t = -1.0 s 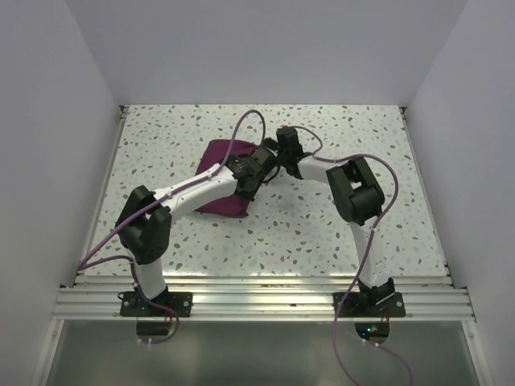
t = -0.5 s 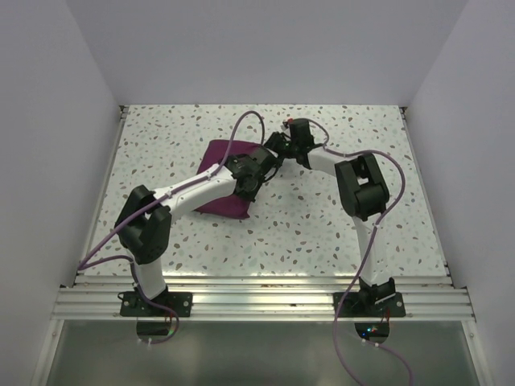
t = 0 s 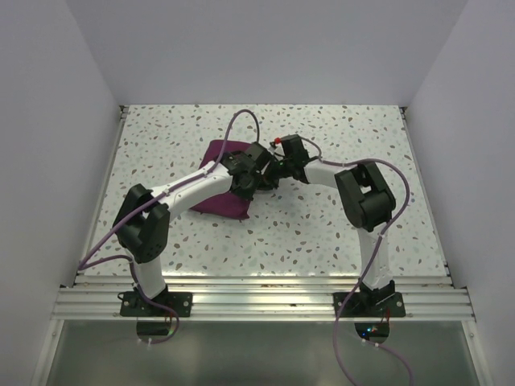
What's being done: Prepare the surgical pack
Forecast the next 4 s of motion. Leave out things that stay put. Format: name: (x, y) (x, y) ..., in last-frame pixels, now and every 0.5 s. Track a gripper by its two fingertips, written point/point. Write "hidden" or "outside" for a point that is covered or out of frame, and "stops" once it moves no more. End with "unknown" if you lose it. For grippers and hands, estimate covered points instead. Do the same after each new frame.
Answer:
robot's left gripper: (243, 195)/(243, 195) (243, 196)/(243, 196) (236, 186)/(242, 188) (250, 188)/(250, 188) (253, 205)/(253, 205) (254, 213)/(254, 213) (252, 213)/(253, 214) (256, 196)/(262, 198) (242, 194)/(261, 198)
robot's right gripper: (245, 185)/(247, 188) (239, 204)/(240, 205) (261, 193)/(262, 194) (256, 152)/(257, 153) (250, 152)/(251, 154) (255, 149)/(256, 151) (268, 146)/(270, 148) (293, 158)/(299, 162) (286, 202)/(307, 207)

